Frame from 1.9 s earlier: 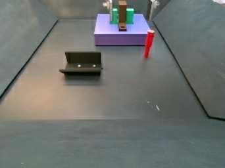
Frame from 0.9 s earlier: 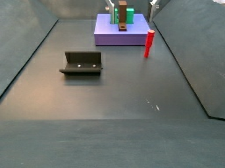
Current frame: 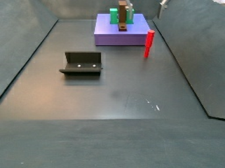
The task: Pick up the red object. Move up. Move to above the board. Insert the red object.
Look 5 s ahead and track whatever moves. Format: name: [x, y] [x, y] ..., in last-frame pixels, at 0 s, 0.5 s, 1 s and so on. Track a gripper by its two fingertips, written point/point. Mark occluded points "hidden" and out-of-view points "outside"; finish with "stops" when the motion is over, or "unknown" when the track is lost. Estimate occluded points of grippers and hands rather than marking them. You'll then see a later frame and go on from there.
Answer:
red peg: [149, 43] [149, 43] [149, 43] [149, 43] [149, 43] [149, 43] [149, 44] [148, 45] [149, 36] [150, 26] hidden
gripper: [130, 18]/[157, 18] [135, 23]/[160, 23] [135, 32]/[159, 33] [135, 39]/[159, 39] [136, 41]/[159, 41] [142, 41]/[153, 41] [144, 41]/[154, 41] [142, 43]/[153, 43] [141, 36]/[152, 37] [148, 2]/[162, 3] outside

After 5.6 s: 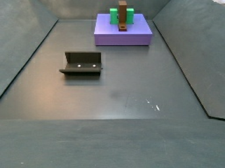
red peg: hidden hidden hidden [120, 1] [121, 8] [122, 12] [122, 13] [124, 13] [124, 14] [122, 18] [122, 21]
gripper: outside outside outside outside [115, 3]/[125, 4] [116, 9]/[125, 9] [117, 10]/[127, 10] [119, 10]/[128, 10] [119, 10]/[128, 10] [116, 15]/[125, 15] [116, 19]/[125, 19]

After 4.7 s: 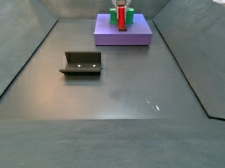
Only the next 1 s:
red peg: [122, 20] [122, 22] [122, 25]

